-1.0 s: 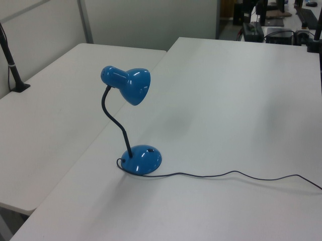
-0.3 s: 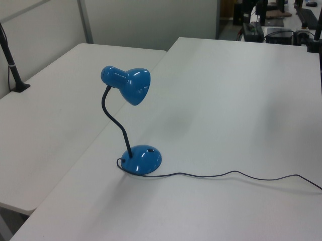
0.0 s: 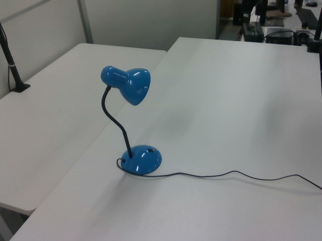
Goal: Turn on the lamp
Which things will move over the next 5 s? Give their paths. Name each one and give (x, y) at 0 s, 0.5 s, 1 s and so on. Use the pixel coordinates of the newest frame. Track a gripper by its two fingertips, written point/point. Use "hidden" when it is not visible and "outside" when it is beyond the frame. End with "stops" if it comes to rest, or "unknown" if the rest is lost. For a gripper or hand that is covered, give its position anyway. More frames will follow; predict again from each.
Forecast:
gripper: (258, 15)/(247, 23) (258, 15)/(247, 23) (256, 17)/(246, 25) (250, 24)/(242, 30) (234, 38)/(232, 41) (215, 60)/(216, 60) (189, 80)/(189, 81) (170, 112)/(170, 112) (164, 130)/(164, 131) (158, 137)/(158, 138) (152, 140)/(152, 141)

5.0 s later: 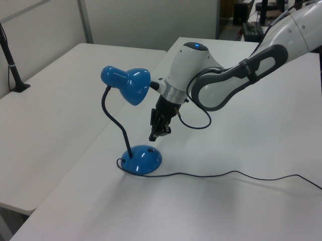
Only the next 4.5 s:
gripper: (152, 140)/(152, 141) (152, 144)/(152, 145) (150, 148)/(150, 149) (148, 148)/(148, 149) (147, 149)/(147, 150) (144, 149)/(144, 150) (151, 129)/(152, 130) (194, 102)/(195, 104) (242, 59)/(242, 64) (257, 35)/(250, 44)

